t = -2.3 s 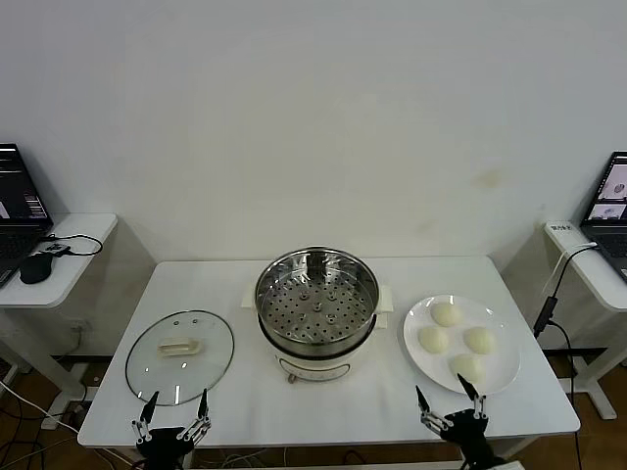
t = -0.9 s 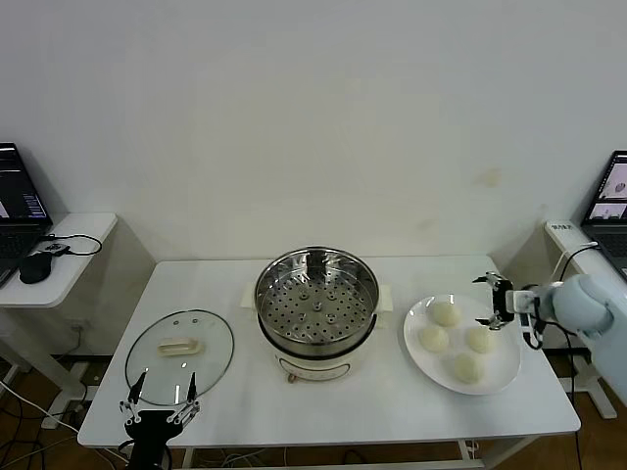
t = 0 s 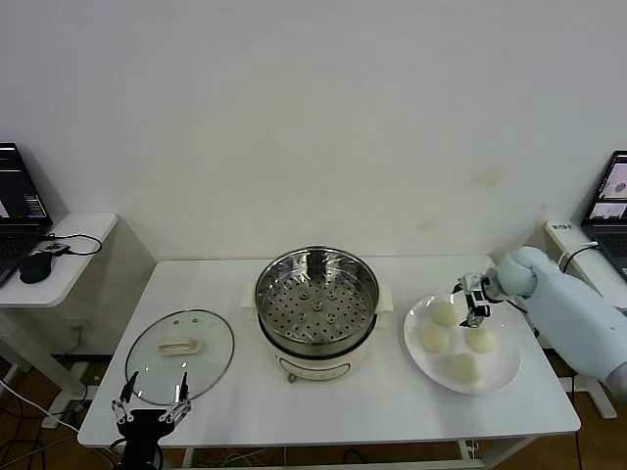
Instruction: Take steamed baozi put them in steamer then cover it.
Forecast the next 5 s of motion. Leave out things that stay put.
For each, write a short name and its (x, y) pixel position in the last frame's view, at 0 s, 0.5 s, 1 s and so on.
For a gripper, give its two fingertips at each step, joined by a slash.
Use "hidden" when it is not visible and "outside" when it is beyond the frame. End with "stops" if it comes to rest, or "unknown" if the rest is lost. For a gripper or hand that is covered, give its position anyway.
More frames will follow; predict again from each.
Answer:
white baozi: (445, 313) (445, 313) (444, 312) (445, 301) (425, 258) (365, 245) (324, 262) (313, 276) stops
left gripper: (137, 370)/(186, 371) (137, 371)/(186, 371) (137, 371)/(186, 371) (139, 370)/(187, 370) (145, 364)/(193, 365) (140, 358)/(188, 360) (137, 353)/(186, 354) (138, 352)/(187, 352) (137, 350)/(186, 350) (138, 347)/(188, 349) (140, 345)/(189, 348)
right gripper: (458, 325)/(452, 293) (453, 328)/(447, 297) (449, 322)/(445, 298) (448, 311)/(445, 290) (428, 268)/(424, 245) (368, 255)/(357, 232) (335, 269)/(316, 249) (327, 279)/(304, 263) (329, 277)/(297, 254) (386, 288)/(359, 257) (449, 311)/(429, 272)

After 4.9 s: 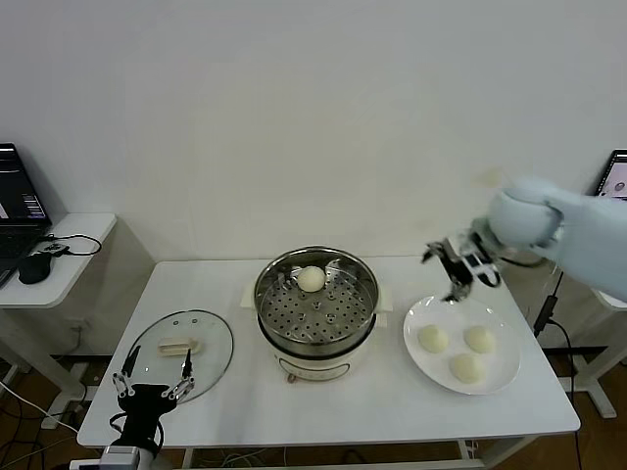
white baozi: (434, 339) (434, 339) (434, 339) (434, 338) (434, 338) (437, 332) (428, 293) (373, 266) (330, 268) (309, 282) (288, 295)
left gripper: (140, 345)/(189, 348) (138, 348)/(187, 351) (133, 351)/(183, 355) (132, 353)/(182, 357) (132, 354)/(181, 357) (132, 352)/(181, 355) (134, 348)/(183, 351) (129, 344)/(179, 348) (125, 344)/(175, 346) stops
right gripper: (442, 301)/(421, 261) (463, 340)/(448, 302) (456, 352)/(444, 317) (441, 354)/(433, 321) (436, 352)/(430, 324) (438, 345)/(434, 321) (429, 306)/(425, 280) (376, 279)/(371, 251) (333, 282)/(326, 254) (311, 296)/(302, 267) (289, 310)/(278, 280)

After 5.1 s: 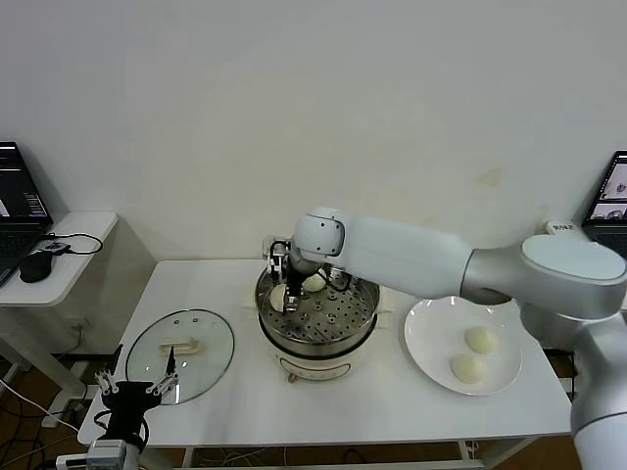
white baozi: (466, 367) (466, 367) (466, 367) (466, 367) (466, 367) (466, 366) (468, 357) (452, 305) (382, 256) (325, 288) (318, 310)
right gripper: (284, 312)/(273, 283) (355, 302)/(340, 268) (441, 328)/(424, 290) (484, 371)/(467, 332) (480, 384)/(466, 347) (471, 381)/(461, 350) (470, 372)/(463, 343) (455, 318)/(449, 291) (382, 269)/(374, 240) (334, 301)/(315, 275) (331, 319)/(304, 298)

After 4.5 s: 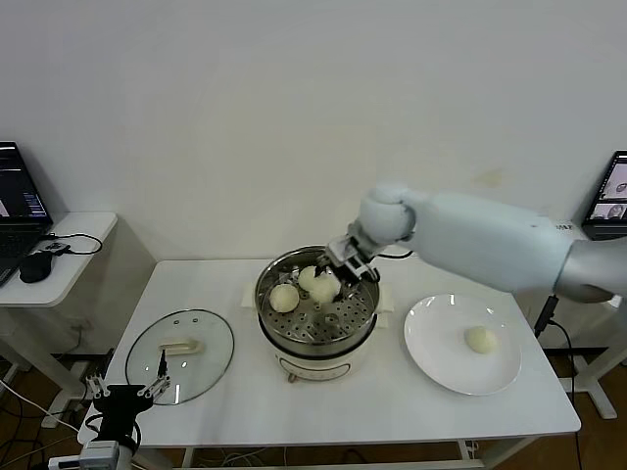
white baozi: (325, 288) (318, 310) (313, 322) stops
white baozi: (480, 340) (480, 340) (480, 340) (480, 340) (480, 340) (480, 340) (480, 340) (480, 339) (470, 323) (452, 298) (435, 272)
right gripper: (334, 301)/(315, 275) (331, 319)/(304, 298) (331, 322)/(299, 300) (360, 296)/(332, 266) (425, 292)/(407, 256) (474, 320)/(462, 285) (485, 344)/(475, 310) (483, 351)/(475, 320) (471, 336)/(465, 308) (453, 311)/(449, 283) (436, 285)/(433, 259)

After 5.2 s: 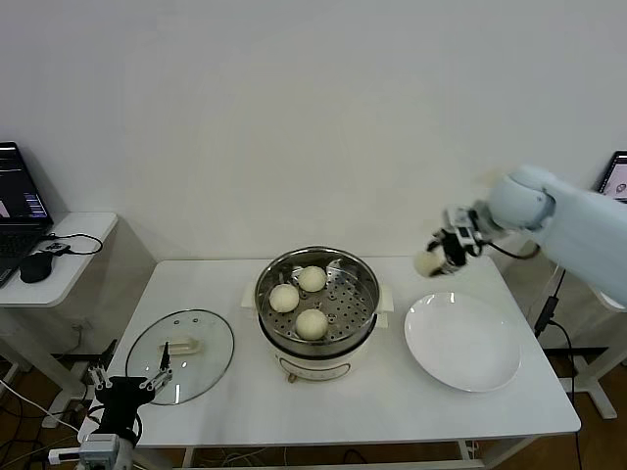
white baozi: (428, 262) (389, 275) (351, 289) (335, 295) stops
left gripper: (116, 339)/(168, 341) (112, 338)/(163, 340) (107, 337)/(159, 338) (106, 336)/(158, 337) (107, 336)/(159, 337) (110, 338)/(162, 339) (115, 340)/(165, 344) (140, 339)/(164, 363) (157, 335)/(165, 360) (163, 327)/(169, 354) (169, 319)/(173, 348)
right gripper: (429, 275)/(427, 250) (390, 288)/(386, 262) (352, 300)/(346, 275) (338, 305)/(330, 277) (342, 297)/(339, 262) (352, 285)/(366, 249) (373, 276)/(404, 249) (479, 313)/(524, 309) (513, 348)/(569, 353) (517, 356)/(572, 362) (521, 365)/(574, 370)

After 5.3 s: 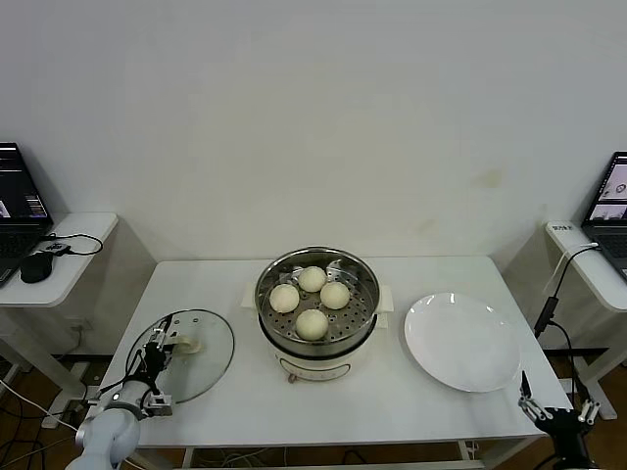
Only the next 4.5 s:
glass lid with cream handle: (180, 357) (174, 357) (158, 344) (176, 323) (222, 304) (269, 287) (307, 286) (316, 293) stops
left gripper: (172, 314)/(175, 344) (167, 322)/(170, 330) (149, 309)/(151, 315) (166, 286)/(168, 293) (212, 264)/(214, 271) (259, 246)/(260, 253) (299, 246)/(300, 253) (310, 253)/(311, 260) (311, 256)/(312, 263) (310, 252)/(312, 276)
right gripper: (523, 370)/(576, 375) (518, 370)/(571, 375) (508, 369)/(560, 373) (492, 371)/(541, 371) (472, 375)/(517, 370) (454, 379)/(497, 371) (449, 385)/(491, 375) (448, 389)/(488, 378) (445, 392)/(486, 381) (442, 394)/(481, 383)

